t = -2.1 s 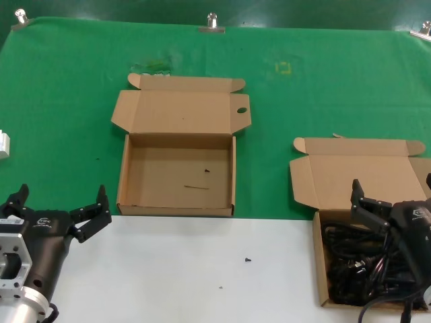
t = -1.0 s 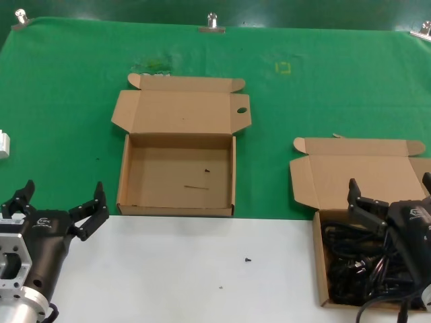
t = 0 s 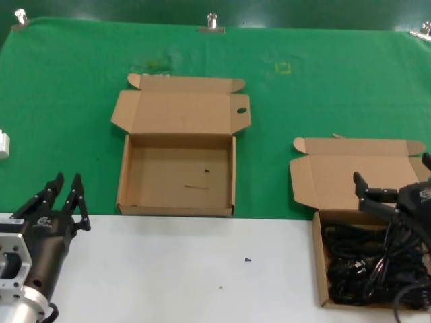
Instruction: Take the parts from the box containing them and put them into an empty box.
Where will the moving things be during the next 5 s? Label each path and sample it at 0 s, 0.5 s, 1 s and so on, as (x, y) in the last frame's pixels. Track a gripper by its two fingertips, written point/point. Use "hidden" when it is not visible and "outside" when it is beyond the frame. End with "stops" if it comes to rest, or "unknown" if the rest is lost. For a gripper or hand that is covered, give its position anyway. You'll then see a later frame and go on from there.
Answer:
bundled black power cord: (385, 261) (385, 261) (385, 261) (385, 261) (385, 261) (385, 261) (385, 261) (385, 262) (381, 264) (372, 263) (363, 229)
cardboard box full of black cables: (370, 225) (370, 225) (370, 225) (370, 225) (370, 225) (370, 225) (370, 225) (370, 225) (374, 228) (381, 235) (383, 237)
robot's right gripper: (356, 177)/(423, 158) (351, 207)/(403, 162) (364, 257)/(385, 188) (385, 284)/(382, 210) (394, 305)/(381, 232) (388, 316)/(376, 246) (387, 305)/(377, 241) (383, 302)/(375, 249) (376, 288)/(372, 261) (371, 268)/(370, 258) (358, 239)/(358, 230)

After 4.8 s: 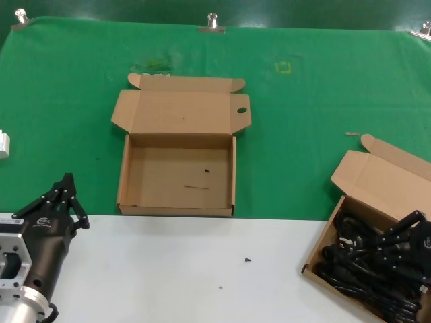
bundled black power cord: (369, 258) (354, 186) (342, 177) (327, 163) (301, 152) (266, 148) (230, 145) (195, 143) (189, 155) (190, 162) (185, 164)
robot's right gripper: (367, 258)/(366, 249) (343, 193)/(345, 184) (330, 182)/(332, 173) (314, 166)/(316, 157) (287, 155)/(288, 147) (249, 153)/(250, 145) (207, 144)/(209, 136) (181, 148)/(183, 140) (176, 159)/(179, 152) (177, 165)/(180, 158) (172, 172)/(175, 165)

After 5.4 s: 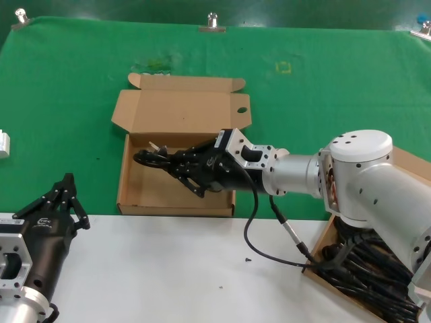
bundled black power cord: (179, 165) (181, 164) (164, 174) (158, 178) stops
robot's left gripper: (71, 176)/(75, 176) (71, 176)/(75, 176) (71, 176)/(75, 176) (69, 176)/(78, 176) (58, 177)/(87, 178) (44, 181)/(98, 183) (35, 184)/(104, 186) stops
robot's right gripper: (166, 169)/(169, 162) (169, 168)/(172, 160) (169, 172)/(176, 155) (168, 180)/(181, 148) (168, 189)/(189, 140) (169, 192)/(192, 137) (159, 206)/(186, 152) (147, 223)/(183, 175) (163, 218)/(209, 181) (213, 204)/(266, 180) (290, 192)/(351, 179)

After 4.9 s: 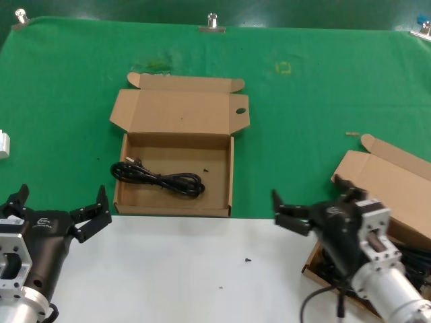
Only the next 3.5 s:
robot's right gripper: (272, 194)/(332, 179) (338, 187)/(406, 179) stops

